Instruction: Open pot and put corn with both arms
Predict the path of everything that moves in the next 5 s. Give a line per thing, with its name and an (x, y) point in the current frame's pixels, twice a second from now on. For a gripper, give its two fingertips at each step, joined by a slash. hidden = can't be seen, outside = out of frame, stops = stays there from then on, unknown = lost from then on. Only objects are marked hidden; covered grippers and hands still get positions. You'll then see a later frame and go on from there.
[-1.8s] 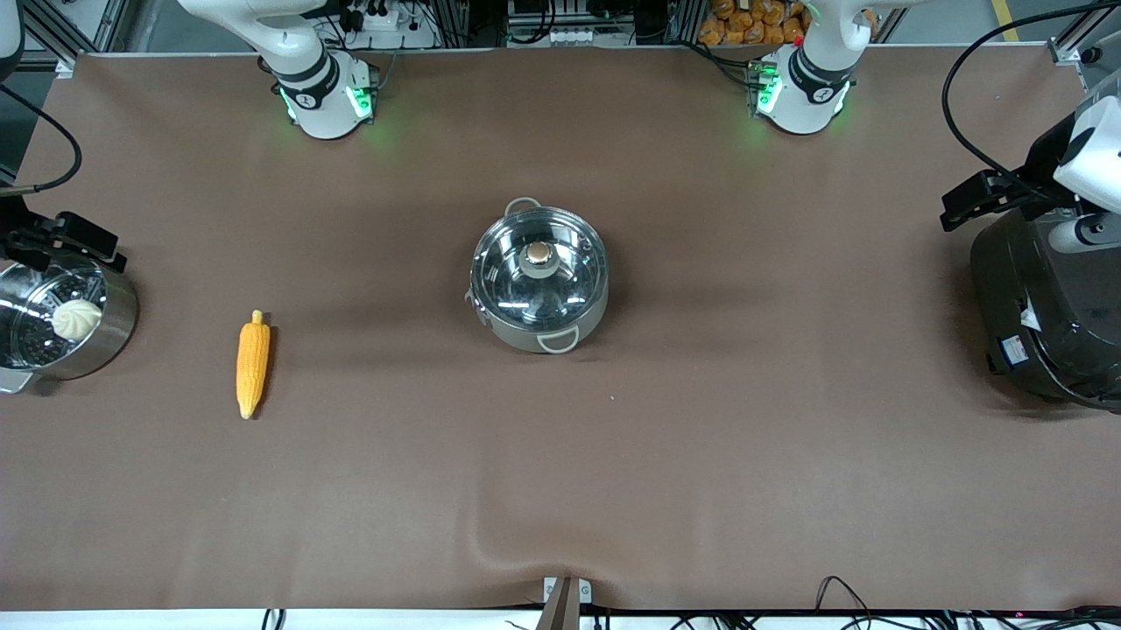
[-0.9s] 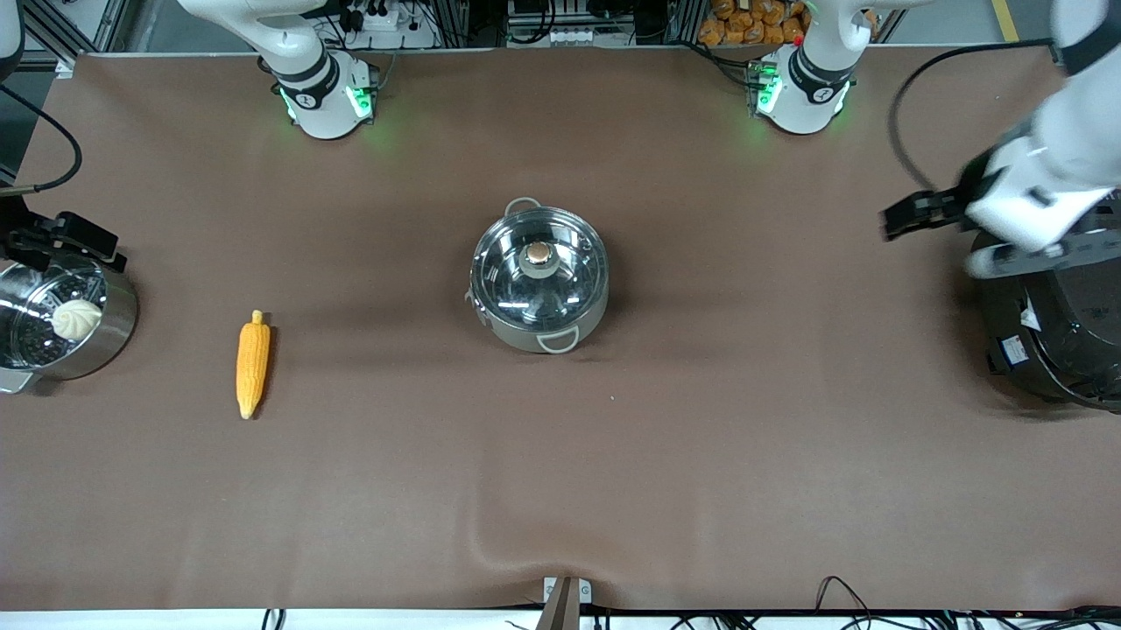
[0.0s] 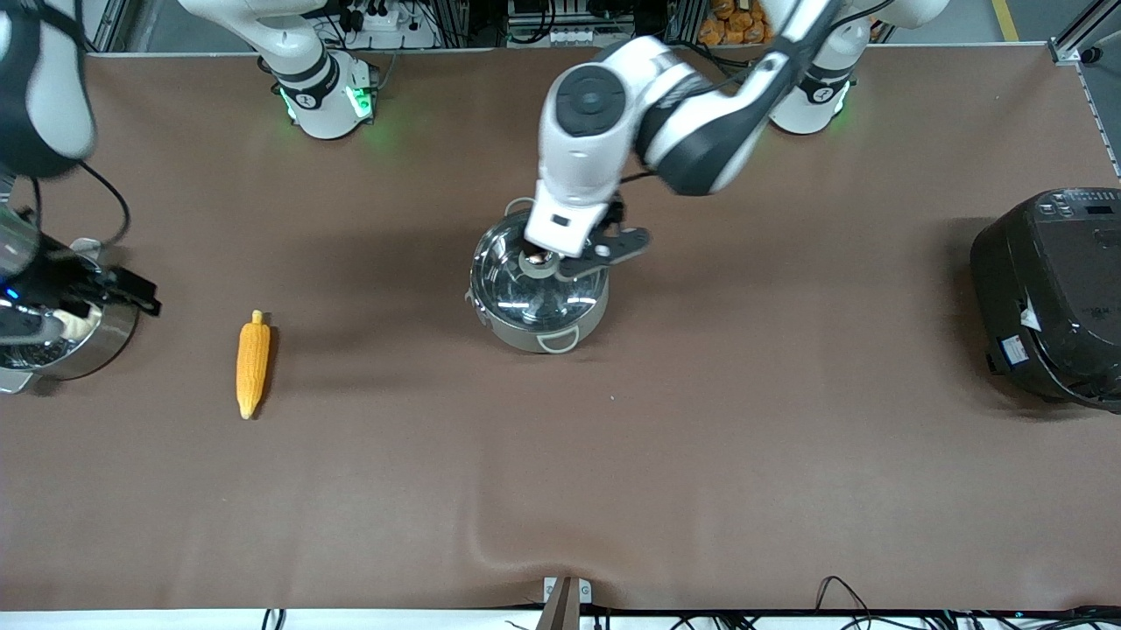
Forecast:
yellow corn cob: (252, 366) (252, 366) (252, 366) (252, 366) (253, 366) (253, 366) (254, 366) (258, 367) (259, 364) (285, 335) (362, 301)
glass pot lid with knob: (540, 266) (540, 266) (540, 266) (540, 266) (540, 266) (540, 266) (540, 266) (584, 241) (733, 284) (825, 324) (825, 323)
robot's left gripper: (541, 255)/(593, 234) (518, 258)/(564, 236) (516, 258)/(562, 236) (520, 260)/(562, 240) (523, 261)/(561, 242) (526, 264)/(560, 247) (527, 264)/(551, 252) (548, 228)/(575, 214) (737, 292)/(768, 278) (836, 327)/(864, 318) (826, 322)/(850, 313)
robot's right gripper: (92, 313)/(156, 311) (153, 369)/(208, 368) (196, 379)/(246, 375) (216, 375)/(263, 368) (223, 374)/(268, 364) (227, 372)/(272, 362) (241, 370)/(265, 365) (249, 372)/(266, 368) (243, 373)/(260, 369) (276, 337)/(296, 335) (362, 297)/(383, 297)

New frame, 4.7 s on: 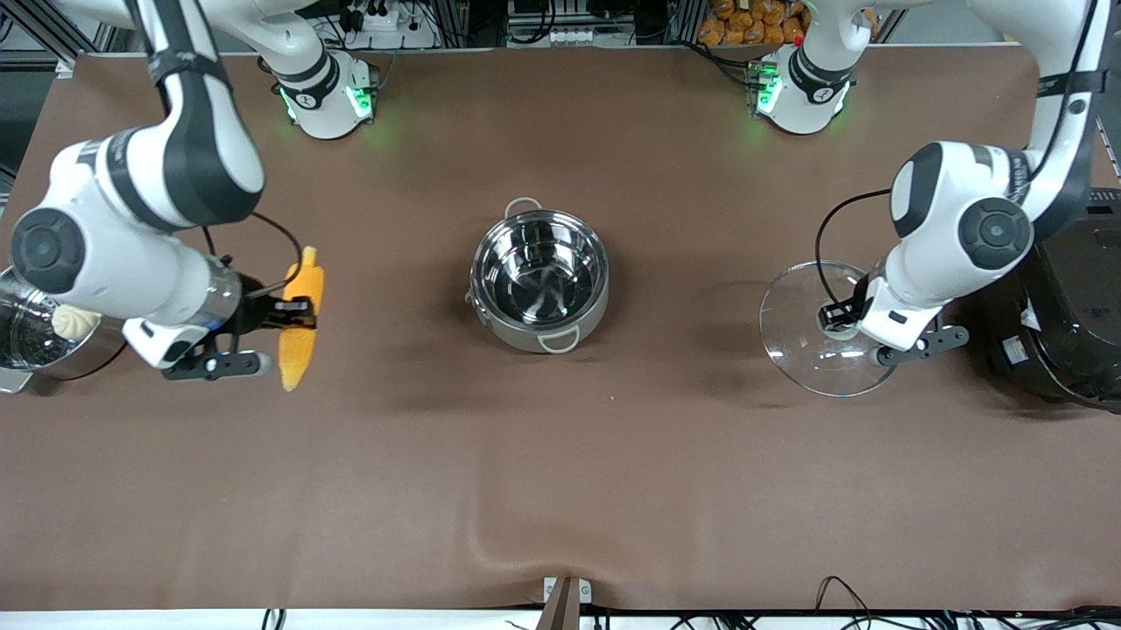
yellow corn cob: (300, 320) (391, 292) (483, 265) (519, 268) (545, 277) stops
glass pot lid with knob: (832, 327) (822, 322) (812, 316) stops
robot's left gripper: (829, 326)/(856, 318) (822, 314)/(845, 306) (809, 312)/(832, 304) (828, 333)/(872, 317) (891, 313)/(946, 291) (934, 284)/(997, 261) (947, 260)/(1018, 245) (947, 250)/(1020, 238) (941, 249)/(1011, 238) (942, 250)/(1013, 239) (956, 241)/(1030, 229)
robot's right gripper: (292, 324)/(312, 322) (399, 281)/(420, 281) (475, 262)/(495, 262) (517, 272)/(535, 272) (536, 271)/(554, 272) (524, 268)/(567, 270) (462, 283)/(517, 292) (214, 274)/(279, 275) (71, 253)/(137, 252) (49, 243)/(117, 241) (55, 236)/(123, 233)

